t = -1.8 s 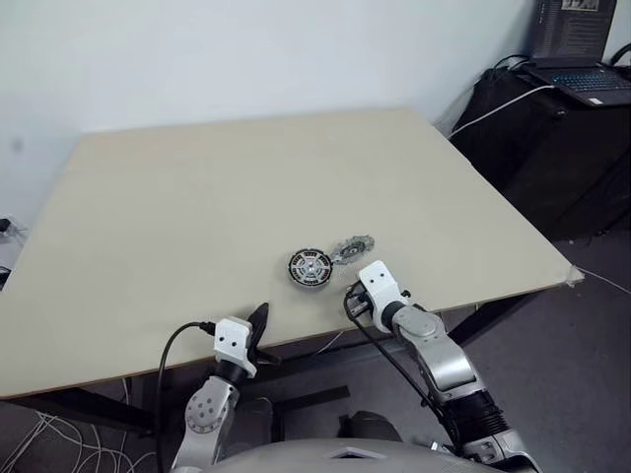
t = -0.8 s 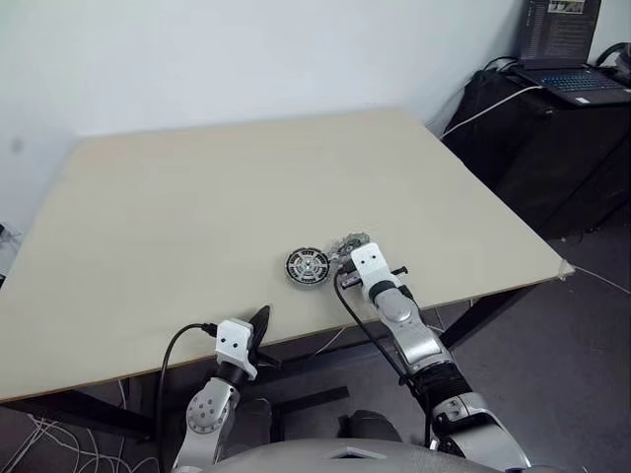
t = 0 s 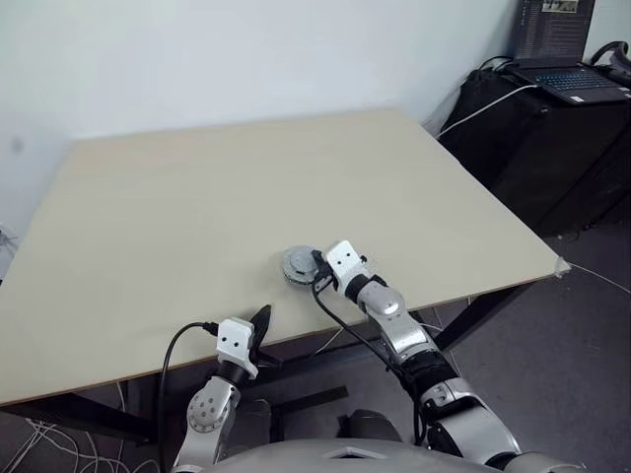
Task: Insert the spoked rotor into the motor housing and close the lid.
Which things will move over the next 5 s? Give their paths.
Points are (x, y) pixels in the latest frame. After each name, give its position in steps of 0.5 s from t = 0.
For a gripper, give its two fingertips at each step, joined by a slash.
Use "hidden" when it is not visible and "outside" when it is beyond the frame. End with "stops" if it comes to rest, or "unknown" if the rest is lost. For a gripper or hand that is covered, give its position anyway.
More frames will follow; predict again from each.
right gripper: (313, 252)/(315, 250) (304, 261)/(306, 261) (300, 267)/(302, 269) (299, 271)/(301, 273) stops

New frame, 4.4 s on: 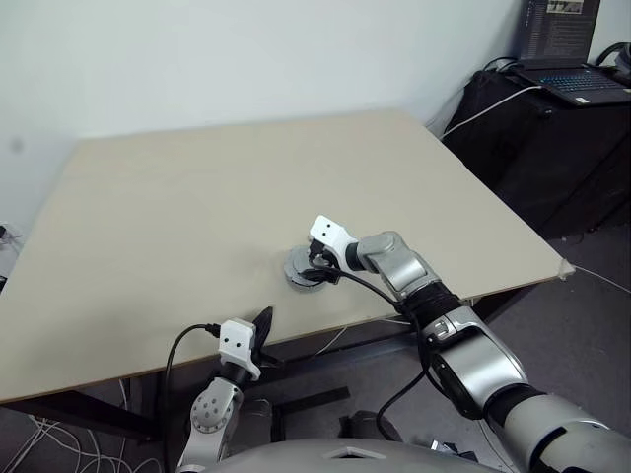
left gripper: (270, 306)/(273, 307) (270, 306)/(273, 307) (271, 307)/(274, 308) (273, 308)/(276, 309) (275, 310)/(278, 311) (276, 310)/(279, 311) (268, 285)/(272, 286) (261, 259)/(265, 260) (273, 231)/(276, 233) (283, 245)/(285, 248) (289, 261)/(290, 264)

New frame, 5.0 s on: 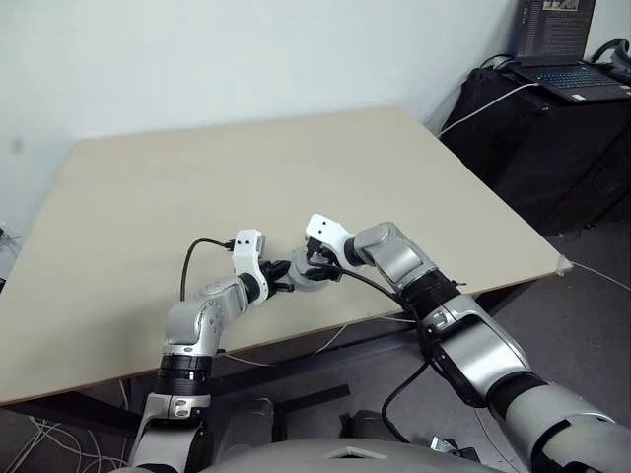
left gripper: (289, 261)/(290, 264) (293, 261)/(295, 264) (294, 258)/(296, 262) (295, 258)/(297, 262) (297, 258)/(298, 262) (299, 257)/(300, 261) stops
right gripper: (304, 273)/(305, 276) (304, 273)/(305, 276) (304, 273)/(305, 276) (305, 273)/(306, 276) (307, 274)/(308, 277) (311, 277)/(312, 280) (318, 270)/(319, 273) (329, 250)/(332, 247) (338, 235)/(342, 233) (345, 234)/(348, 231) (342, 243)/(345, 240)

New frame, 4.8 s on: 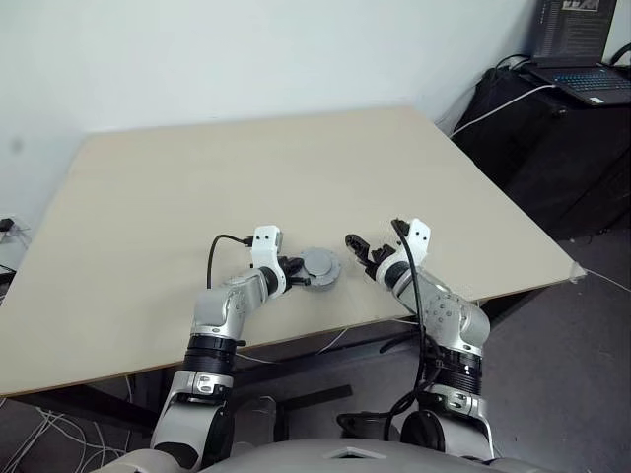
round gray motor lid: (319, 265) (319, 265) (319, 265) (316, 264) (314, 263) (314, 261) (314, 257) stops
round gray motor housing: (319, 269) (319, 269) (319, 269) (316, 268) (314, 267) (314, 265) (314, 261) stops
right gripper: (346, 237)/(349, 235) (336, 251)/(339, 247) (326, 261)/(328, 257) (321, 261)/(322, 258) (317, 262)/(318, 260) (315, 265)/(316, 262) (316, 264)/(317, 261) (321, 263)/(322, 259) (325, 262)/(326, 259) (323, 263)/(324, 260) (318, 265)/(319, 262)

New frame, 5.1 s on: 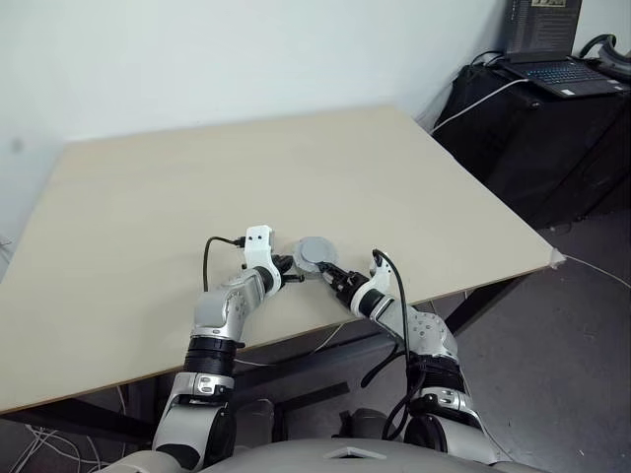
left gripper: (293, 256)/(294, 260) (293, 257)/(294, 261) (295, 254)/(296, 257) (301, 249)/(302, 252) (306, 246)/(307, 250) (309, 247)/(310, 251) (311, 248)/(312, 252) (309, 248)/(310, 252) (309, 248)/(310, 252) (307, 243)/(308, 247) (306, 243)/(307, 247)
right gripper: (317, 266)/(318, 262) (317, 261)/(318, 258) (317, 258)/(318, 255) (317, 258)/(318, 255) (317, 258)/(318, 255) (317, 258)/(318, 255) (314, 254)/(317, 251) (314, 250)/(317, 247) (315, 253)/(317, 250) (315, 257)/(317, 254) (312, 263)/(313, 259)

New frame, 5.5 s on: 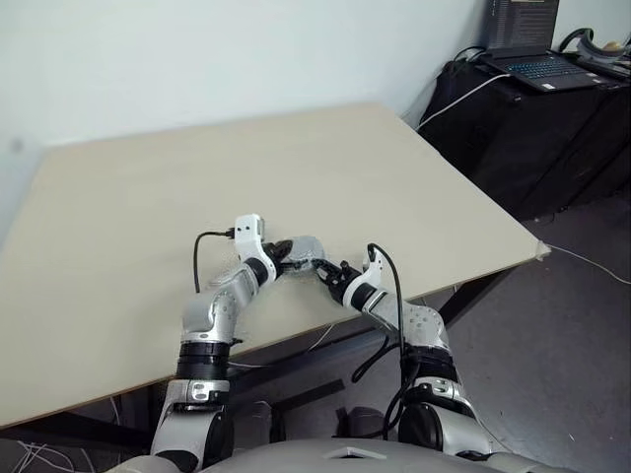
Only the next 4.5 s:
round gray motor lid: (304, 253) (306, 253) (307, 253) (300, 247) (294, 241) (285, 247) (276, 257) (271, 264) stops
round gray motor housing: (304, 257) (306, 258) (307, 258) (300, 252) (294, 246) (285, 252) (276, 262) (271, 269) stops
left gripper: (292, 240)/(293, 243) (254, 265)/(257, 267) (261, 269)/(264, 271) (268, 263)/(271, 266) (274, 260)/(277, 263) (271, 257)/(274, 261) (271, 260)/(274, 264) stops
right gripper: (312, 263)/(313, 259) (315, 264)/(317, 260) (318, 260)/(319, 257) (315, 253)/(316, 250) (311, 246)/(312, 243) (302, 250)/(303, 248) (295, 258)/(296, 255) (290, 264)/(291, 261) (290, 264)/(291, 261) (289, 258)/(290, 255)

